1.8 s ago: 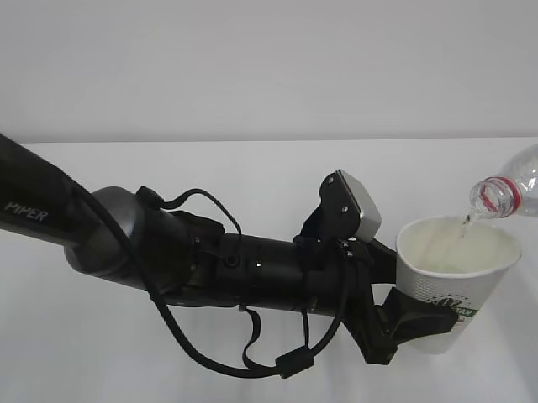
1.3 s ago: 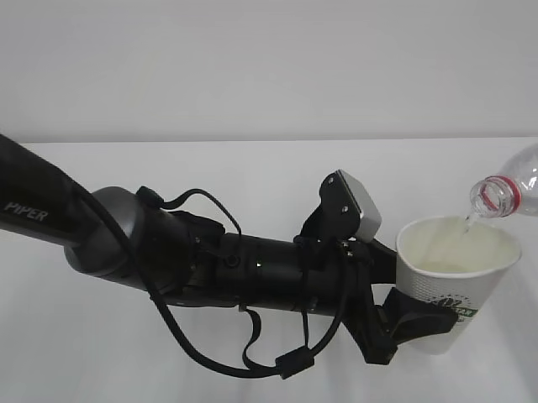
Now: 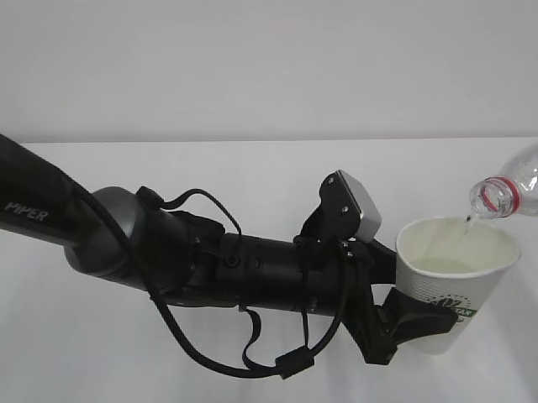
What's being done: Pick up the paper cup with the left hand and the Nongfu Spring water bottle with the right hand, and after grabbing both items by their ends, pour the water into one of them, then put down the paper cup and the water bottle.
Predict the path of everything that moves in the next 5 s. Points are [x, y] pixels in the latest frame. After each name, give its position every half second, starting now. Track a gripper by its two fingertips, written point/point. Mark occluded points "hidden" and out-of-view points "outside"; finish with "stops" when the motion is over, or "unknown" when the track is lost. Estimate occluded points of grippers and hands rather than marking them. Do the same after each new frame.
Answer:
clear water bottle with red label: [513, 183] [513, 183] [513, 182] [513, 182] [513, 182] [513, 179] [515, 172] [522, 152] [534, 115] hidden [533, 214]

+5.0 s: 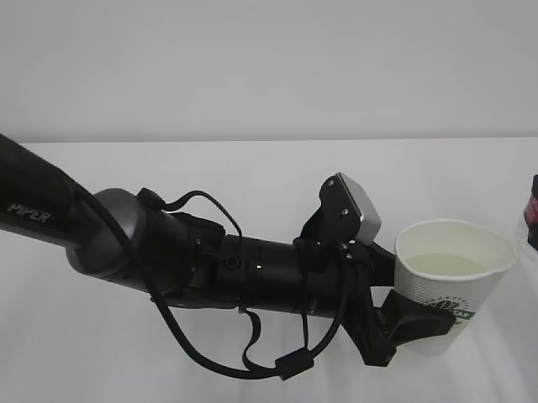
clear water bottle with red label: [533, 214] [527, 221] [523, 224] [517, 210] [510, 195] [506, 191] [505, 191] stops
robot's right gripper: outside [523, 206]/outside [504, 214]/[536, 211] [496, 209]/[529, 206] [484, 191]/[516, 189] [479, 196]/[510, 193] [476, 197]/[512, 194] [473, 197]/[515, 194] [471, 196]/[517, 192] [469, 192]/[521, 187] [476, 213]/[528, 208]

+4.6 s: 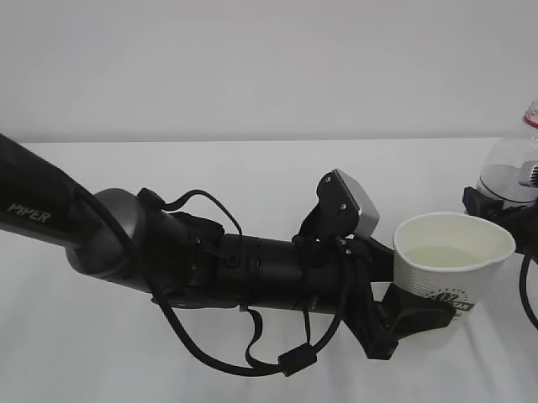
white paper cup: [450, 275] [450, 274] [445, 264] [406, 233] [357, 202] [319, 190] [279, 193] [232, 196] [185, 198] [160, 196] [129, 193]
robot's left gripper: [420, 275]/[447, 311] [420, 275]/[447, 310] [418, 270]/[446, 304] [388, 240]/[416, 266] [331, 201]/[355, 218] [308, 204]/[331, 220] [270, 204]/[290, 217] [233, 202]/[254, 214] [177, 208]/[201, 215] [152, 206]/[179, 211] [114, 204]/[145, 204]
robot's right gripper: [470, 198]/[521, 193] [480, 213]/[533, 209] [504, 222]/outside [518, 201]/outside [518, 200]/outside [514, 201]/outside [505, 203]/outside stops

